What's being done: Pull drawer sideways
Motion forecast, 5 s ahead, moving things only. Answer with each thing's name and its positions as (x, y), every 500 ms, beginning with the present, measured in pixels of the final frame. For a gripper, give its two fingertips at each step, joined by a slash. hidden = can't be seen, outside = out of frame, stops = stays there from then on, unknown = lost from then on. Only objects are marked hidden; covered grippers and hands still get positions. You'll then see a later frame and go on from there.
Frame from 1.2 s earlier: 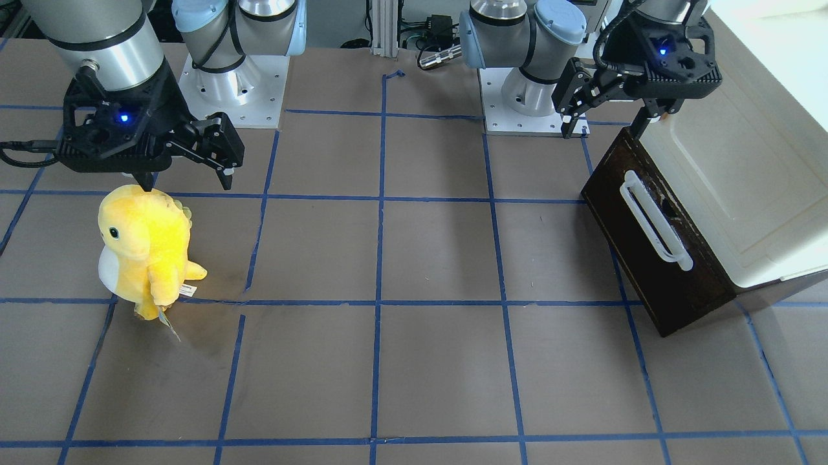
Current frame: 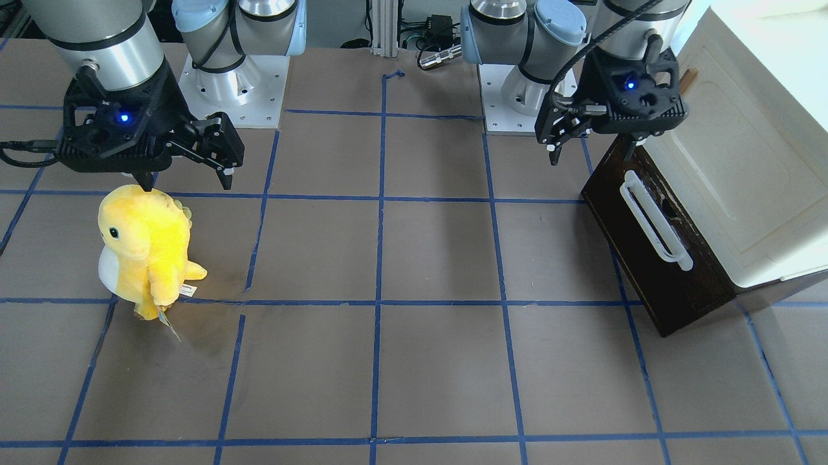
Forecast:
robot's left gripper: (624, 150)/(562, 158) (619, 178)/(564, 200) (633, 193)/(585, 222) (650, 195)/(606, 221) (658, 194)/(617, 215) (662, 209)/(625, 227) (660, 210)/(625, 226) (668, 207)/(632, 222) (668, 205)/(635, 218) (668, 207)/(641, 217) (670, 203)/(644, 213)

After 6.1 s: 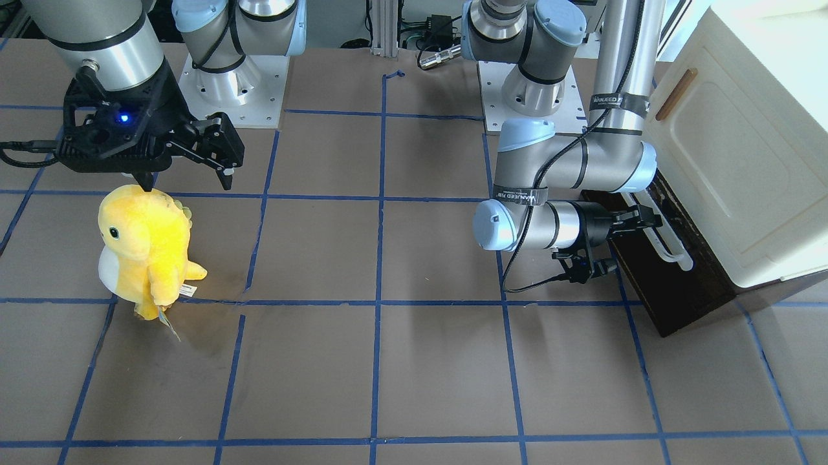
dark brown drawer with white handle: (701, 222) (701, 222) (701, 222) (701, 223) (699, 224) (695, 225) (689, 227) (683, 228) (676, 229) (670, 231) (665, 232)
robot's left gripper: (667, 205)/(649, 213) (667, 206)/(651, 213) (664, 207)/(655, 211) (665, 210)/(656, 214) (662, 213)/(654, 217) (653, 218)/(644, 221) (646, 220)/(637, 224) (637, 223)/(629, 226) (630, 226)/(622, 229) (628, 227)/(619, 230) (622, 229)/(613, 233)

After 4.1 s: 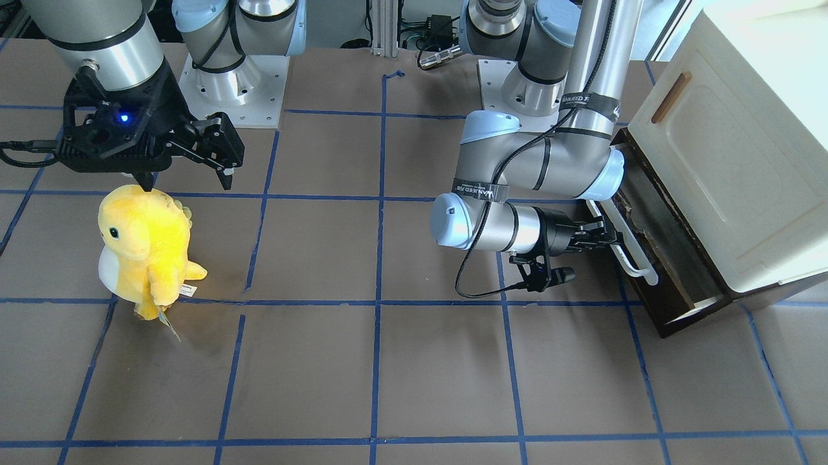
dark brown drawer with white handle: (674, 230) (669, 231) (664, 232) (657, 233) (650, 235) stops
robot's left gripper: (630, 226)/(621, 230) (627, 228)/(618, 231) (620, 230)/(611, 233) (607, 233)/(598, 236) (604, 233)/(594, 237) (614, 224)/(578, 238) (611, 221)/(567, 233) (606, 190)/(548, 197) (580, 154)/(519, 155) (596, 131)/(536, 136) (604, 135)/(544, 142)

